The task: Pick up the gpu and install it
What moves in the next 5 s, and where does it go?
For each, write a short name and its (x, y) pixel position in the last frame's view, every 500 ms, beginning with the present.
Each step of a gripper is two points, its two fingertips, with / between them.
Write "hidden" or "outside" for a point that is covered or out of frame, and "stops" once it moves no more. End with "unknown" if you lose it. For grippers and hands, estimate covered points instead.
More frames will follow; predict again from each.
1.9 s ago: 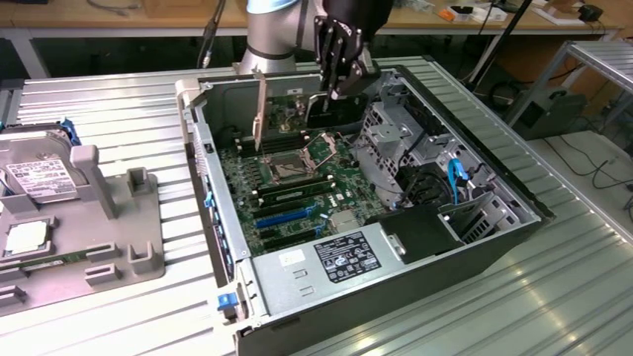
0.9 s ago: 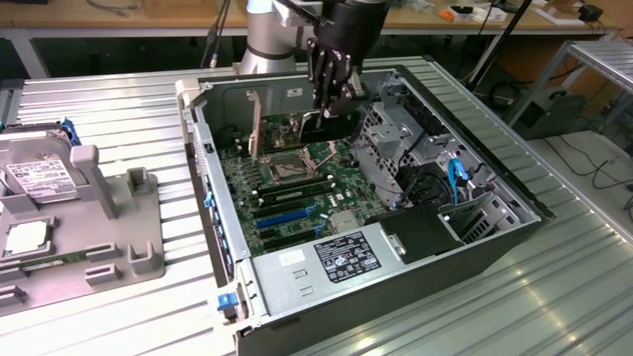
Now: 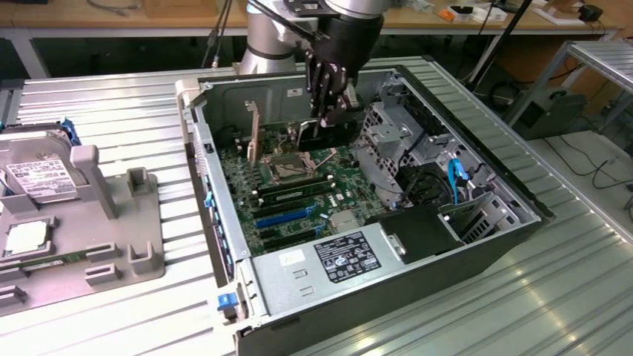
graphics card with black cooler: (303, 136) (302, 139) (301, 142) (301, 145) (300, 147) (298, 152) (296, 158) (295, 164) (297, 172) (297, 180) (290, 187)
gripper: (315, 124)/(320, 132) (315, 127)/(319, 135) (314, 131)/(318, 138) (314, 134)/(318, 141) (313, 137)/(317, 144) (310, 143)/(313, 151) (308, 144)/(312, 152) (307, 151)/(311, 159) (310, 160)/(314, 168) (309, 169)/(313, 177) (302, 176)/(306, 184)

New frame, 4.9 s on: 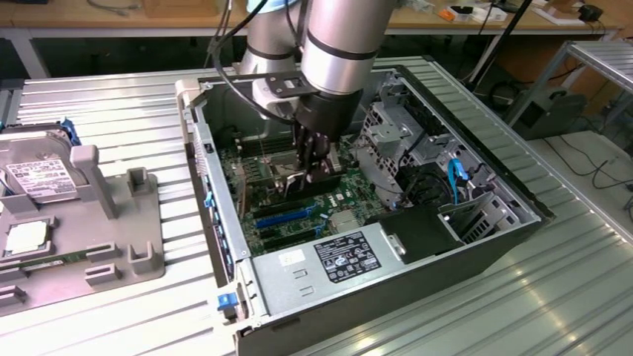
graphics card with black cooler: (291, 186) (286, 192) (284, 196) (284, 198) (283, 200) (283, 202) stops
gripper: (303, 175)/(307, 183) (298, 179)/(302, 187) (292, 186)/(296, 195) (290, 193)/(294, 201) stops

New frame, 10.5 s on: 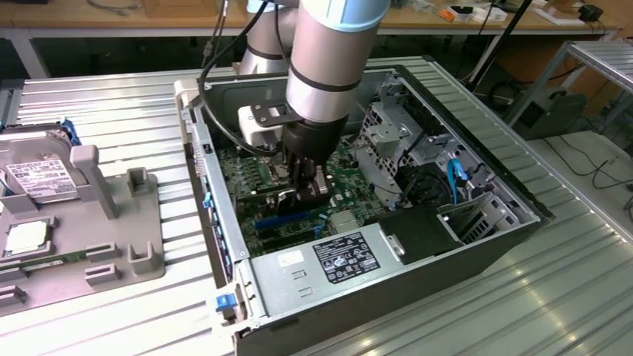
gripper: (295, 192)/(298, 200) (291, 193)/(295, 201) (291, 194)/(295, 202) (290, 196)/(294, 205) (291, 196)/(295, 205) (290, 198)/(294, 207) (289, 202)/(293, 211) (289, 202)/(293, 211) (287, 196)/(295, 214) (291, 185)/(297, 196) (294, 190)/(294, 190)

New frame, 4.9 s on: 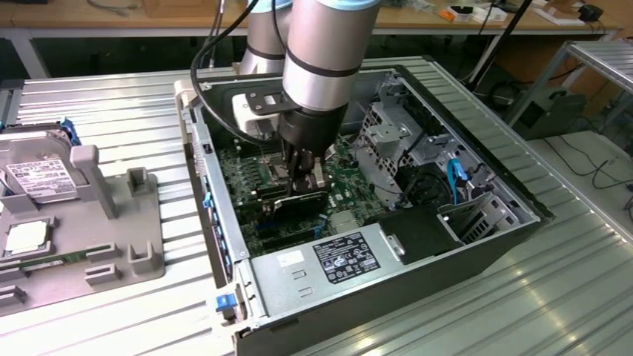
gripper: (294, 190)/(294, 190) (294, 190)/(294, 190) (291, 191)/(291, 191) (287, 192)/(287, 192) (286, 196)/(286, 197) (277, 189)/(277, 190) (260, 189)/(260, 189) (242, 186)/(242, 186) (230, 189)/(230, 189) (229, 188)/(229, 188) (237, 187)/(237, 187)

